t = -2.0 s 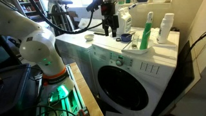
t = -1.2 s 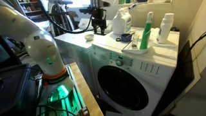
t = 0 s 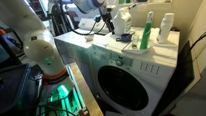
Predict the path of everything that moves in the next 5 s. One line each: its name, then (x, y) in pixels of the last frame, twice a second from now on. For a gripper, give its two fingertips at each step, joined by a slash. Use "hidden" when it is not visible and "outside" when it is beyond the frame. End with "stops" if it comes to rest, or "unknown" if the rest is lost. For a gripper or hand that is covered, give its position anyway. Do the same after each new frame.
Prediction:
black jar lid: (118, 40) (118, 40) (118, 40) (118, 40) (118, 40) (118, 40) (118, 40) (117, 40) (113, 41) (110, 40) (109, 39)
dark blue cup: (126, 38) (126, 38) (126, 38) (126, 38) (126, 38) (126, 38) (126, 38) (125, 38) (121, 39) (118, 39) (117, 39)
metal spoon: (130, 35) (130, 35) (130, 35) (130, 35) (130, 35) (130, 35) (130, 35) (129, 35) (125, 35) (122, 36) (120, 37)
gripper: (114, 34)/(111, 32) (106, 37)/(107, 34) (107, 38)/(108, 35) (110, 38)/(111, 35) (116, 38)/(115, 35) (118, 40)/(118, 38) (120, 41)/(119, 38) (119, 41)/(118, 40) (115, 42)/(114, 42) (110, 42)/(110, 41) (108, 41)/(109, 40)

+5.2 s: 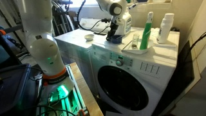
black jar lid: (108, 39) (108, 37) (111, 34) (114, 25) (126, 26) (131, 28) (135, 30) (137, 31) stops
gripper: (108, 41)/(110, 40) (106, 39)/(109, 39) (110, 37)/(112, 36) (115, 28)/(117, 26) (127, 28)/(130, 26) (130, 29)/(133, 27) (134, 33)/(138, 30) (137, 33)/(141, 31) (136, 35)/(139, 33) (136, 35)/(139, 33) (138, 34)/(140, 32)

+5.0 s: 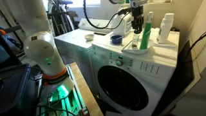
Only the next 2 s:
gripper: (138, 34)/(140, 32) (137, 35)/(140, 32) (137, 35)/(139, 33) (136, 35)/(140, 31) (131, 25)/(133, 21)

